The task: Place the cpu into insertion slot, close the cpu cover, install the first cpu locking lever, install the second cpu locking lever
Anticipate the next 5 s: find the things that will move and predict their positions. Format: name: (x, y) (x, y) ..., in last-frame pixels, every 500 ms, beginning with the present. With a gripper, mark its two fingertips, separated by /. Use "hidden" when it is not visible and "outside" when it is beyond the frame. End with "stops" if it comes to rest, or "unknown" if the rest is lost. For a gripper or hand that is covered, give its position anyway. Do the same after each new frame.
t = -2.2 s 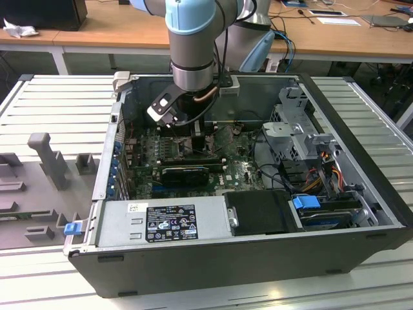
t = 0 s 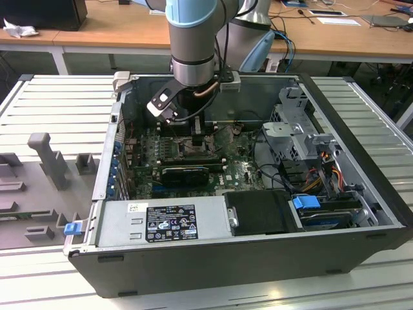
gripper: (198, 154)/(197, 149) (198, 151)/(198, 150) (198, 149)/(198, 149) (198, 148)/(198, 148) (201, 148)/(201, 148) (201, 146)/(201, 145) (202, 143)/(202, 143) (202, 142)/(202, 142) (202, 141)/(202, 141) (206, 140)/(206, 140) (209, 138)/(209, 138)

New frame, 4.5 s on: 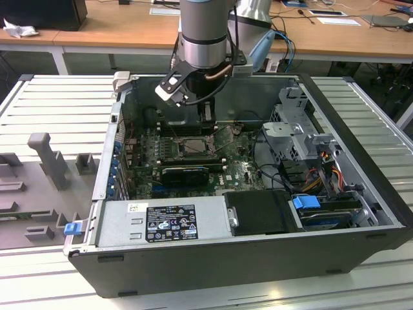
gripper: (206, 140)/(206, 140) (209, 138)/(209, 138) (218, 138)/(218, 138) (229, 137)/(229, 137) (238, 137)/(238, 137) (241, 137)/(241, 137) (242, 139)/(242, 139) (242, 141)/(242, 141) (239, 141)/(239, 141) stops

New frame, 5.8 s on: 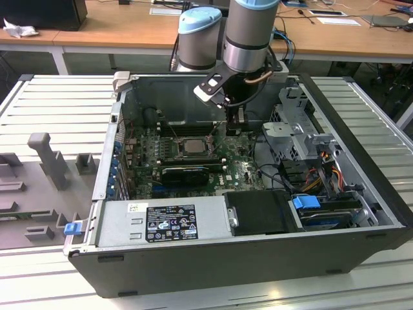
metal CPU socket cover: (217, 136) (215, 136) (213, 136) (211, 136) (208, 136) (204, 139) (199, 142) (196, 144) stops
gripper: (232, 141)/(232, 141) (231, 141)/(231, 141) (228, 141)/(228, 141) (224, 141)/(224, 141) (215, 142)/(215, 142) (209, 145)/(209, 145) (206, 147)/(206, 147) (201, 148)/(201, 147) (198, 148)/(198, 148) stops

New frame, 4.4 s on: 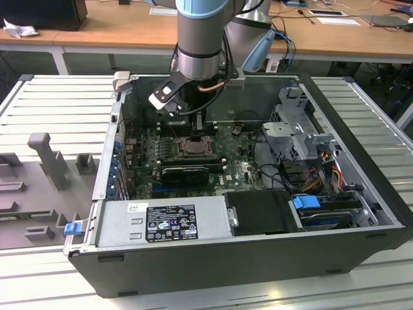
gripper: (196, 148)/(196, 148) (195, 147)/(195, 147) (195, 146)/(195, 146) (196, 145)/(196, 144) (196, 144)/(196, 144) (196, 143)/(196, 143) (196, 141)/(196, 141) (196, 138)/(196, 138) (196, 135)/(196, 135) stops

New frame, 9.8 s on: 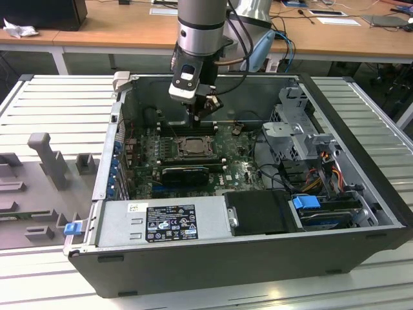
gripper: (194, 133)/(194, 133) (196, 131)/(196, 131) (196, 131)/(195, 131) (194, 131)/(194, 131) (194, 131)/(194, 131) (194, 131)/(194, 131) (191, 132)/(191, 132) (190, 132)/(190, 132) stops

